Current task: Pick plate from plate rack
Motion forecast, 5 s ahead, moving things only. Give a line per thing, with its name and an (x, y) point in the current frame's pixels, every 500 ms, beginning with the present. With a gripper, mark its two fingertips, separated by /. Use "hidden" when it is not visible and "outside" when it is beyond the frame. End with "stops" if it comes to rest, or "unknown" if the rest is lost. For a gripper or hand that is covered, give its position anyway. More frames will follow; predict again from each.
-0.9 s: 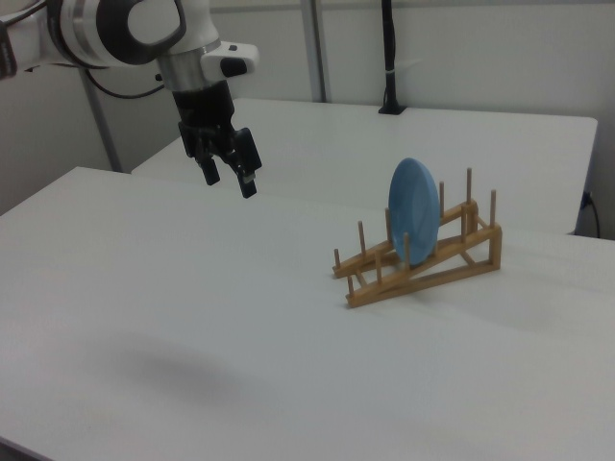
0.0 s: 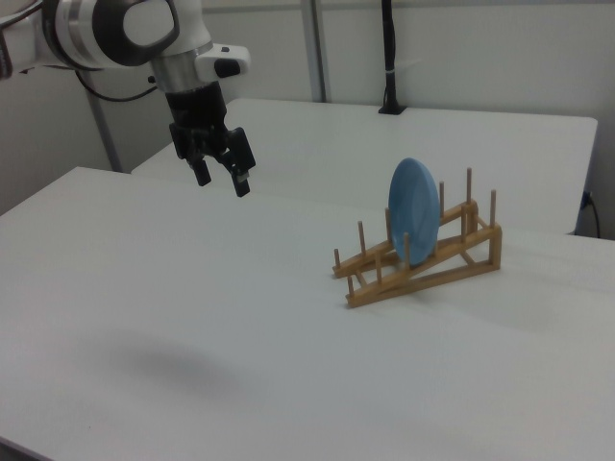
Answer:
blue plate: (414, 211) (414, 211) (414, 211) (414, 211) (414, 211) (414, 211) (414, 211) (414, 211) (408, 189) (400, 163) (381, 151)
gripper: (245, 194)/(209, 185) (336, 185)/(300, 176) (454, 211)/(419, 201) (462, 213)/(436, 206) (452, 202)/(426, 197) (439, 209)/(416, 205) (437, 219)/(420, 215) (439, 213)/(429, 211) (438, 212)/(435, 211) (445, 172)/(443, 172) (407, 160)/(405, 159)

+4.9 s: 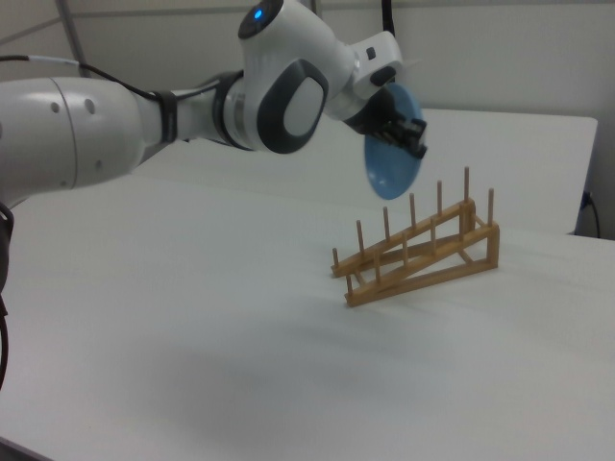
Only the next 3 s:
blue plate: (394, 141) (315, 201) (237, 260) (158, 319) (153, 327) (153, 331) (153, 334)
gripper: (419, 154)/(417, 154) (343, 214)/(341, 213) (248, 273)/(246, 273) (207, 316)/(204, 316) (219, 317)/(201, 317) (228, 237)/(182, 237) (230, 188)/(187, 185)

